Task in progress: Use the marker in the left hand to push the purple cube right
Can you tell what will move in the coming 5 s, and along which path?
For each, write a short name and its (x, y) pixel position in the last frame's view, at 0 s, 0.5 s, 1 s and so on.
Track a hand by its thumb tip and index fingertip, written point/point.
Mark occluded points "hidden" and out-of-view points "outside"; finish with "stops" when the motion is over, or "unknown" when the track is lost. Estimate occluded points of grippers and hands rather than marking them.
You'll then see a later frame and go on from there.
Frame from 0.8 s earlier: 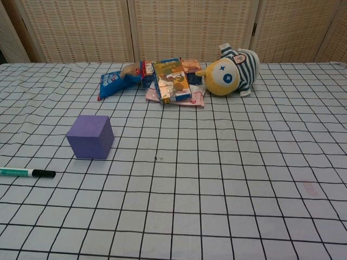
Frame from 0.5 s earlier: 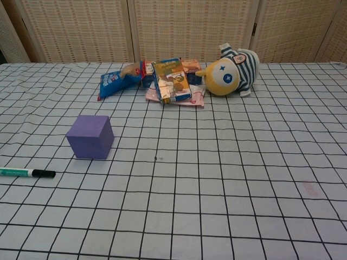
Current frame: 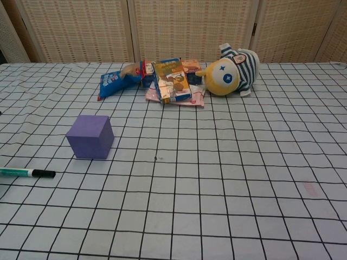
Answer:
green marker with black cap: (24, 173) (24, 173) (24, 173) (24, 172) (25, 167) (24, 151) (18, 123) (26, 131) (51, 131) (73, 129) (88, 128)
purple cube: (91, 137) (91, 137) (91, 137) (91, 137) (91, 137) (91, 137) (91, 137) (91, 137) (98, 138) (118, 140) (133, 142)
left robot hand: outside (0, 175)/(6, 155) (0, 177)/(5, 160) (4, 178)/(4, 166) (8, 173)/(4, 163) (8, 159)/(3, 148) (3, 129)/(1, 118) (12, 135)/(10, 125) (39, 135)/(36, 125) (60, 133)/(58, 123) (75, 131)/(73, 121)

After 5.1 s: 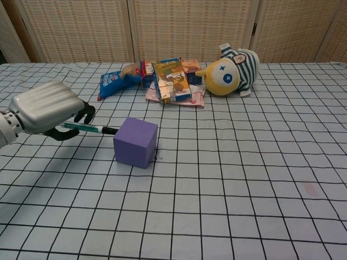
green marker with black cap: (91, 128) (107, 137) (126, 145) (142, 146) (160, 145) (180, 144) (180, 135) (104, 125) (56, 136) (41, 141) (40, 142)
purple cube: (136, 142) (154, 149) (172, 154) (189, 154) (207, 154) (228, 155) (233, 154) stops
left robot hand: (78, 131)/(76, 121) (91, 138)/(89, 127) (107, 145)/(105, 134) (123, 146)/(121, 135) (139, 145)/(138, 134) (158, 144)/(157, 133) (159, 136)/(159, 126) (91, 129)/(87, 118) (44, 141)/(40, 131) (27, 148)/(22, 139) (25, 138)/(6, 129)

